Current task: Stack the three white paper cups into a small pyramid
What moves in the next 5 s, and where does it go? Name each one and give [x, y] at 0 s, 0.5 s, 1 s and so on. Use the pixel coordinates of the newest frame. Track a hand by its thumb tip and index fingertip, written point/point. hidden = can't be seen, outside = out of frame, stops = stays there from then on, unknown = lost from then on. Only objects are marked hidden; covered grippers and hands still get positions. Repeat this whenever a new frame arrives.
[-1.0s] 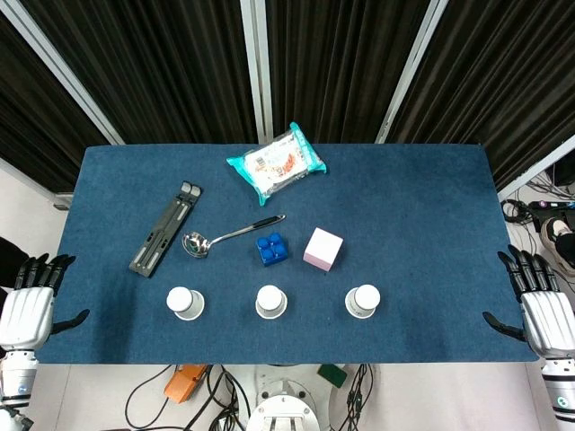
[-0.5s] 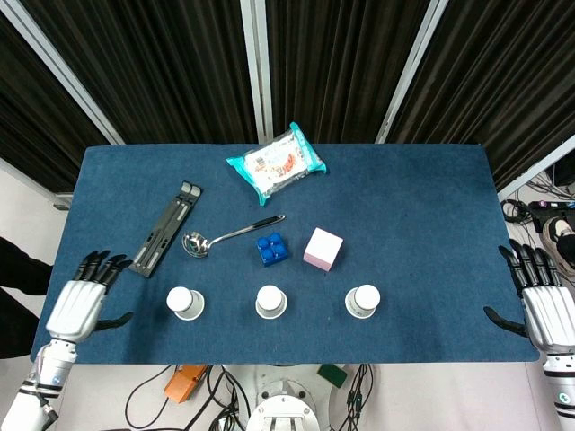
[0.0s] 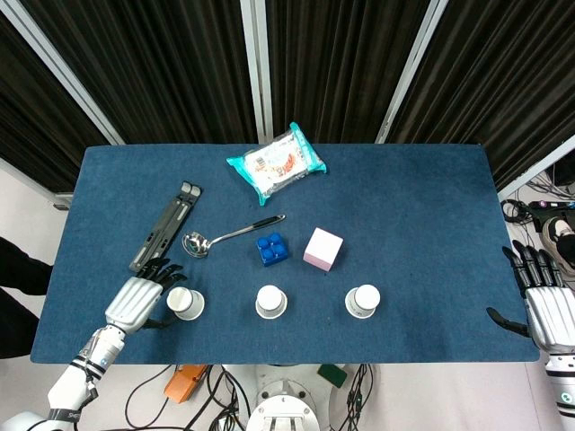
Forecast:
white paper cup: [185, 303] [189, 302] [200, 299] [220, 299] [237, 301] [243, 302] stops
white paper cup: [362, 301] [362, 301] [362, 301] [362, 301] [362, 301] [362, 301] [362, 301] [362, 301] [362, 301] [316, 282] [260, 291]
left robot hand: [173, 319]/[186, 277] [179, 316]/[190, 278] [189, 312]/[201, 278] [209, 312]/[222, 279] [227, 312]/[241, 279] [231, 316]/[247, 278] [193, 305]/[201, 259] [150, 298]/[149, 250] [138, 298]/[136, 250] [124, 299]/[117, 251] [119, 302]/[112, 254]
right robot hand: [488, 309]/[503, 248] [487, 308]/[503, 247] [488, 309]/[505, 248] [493, 311]/[511, 250] [494, 311]/[512, 251] [481, 311]/[493, 251] [424, 322]/[408, 264] [387, 313]/[361, 272] [372, 310]/[354, 285] [332, 293]/[308, 267] [272, 297]/[244, 273]

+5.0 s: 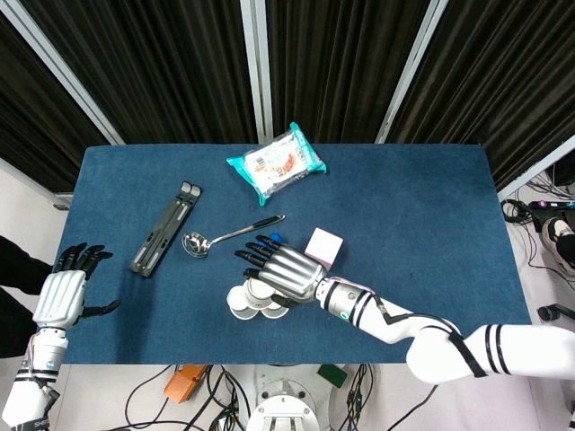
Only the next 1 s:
white paper cup: [260, 291] [246, 292] [243, 293]
left robot hand: [119, 302]/[112, 254] [118, 302]/[109, 255] [110, 299]/[101, 252]
right robot hand: [272, 297]/[244, 273] [257, 301]/[223, 275] [293, 274]/[257, 238]

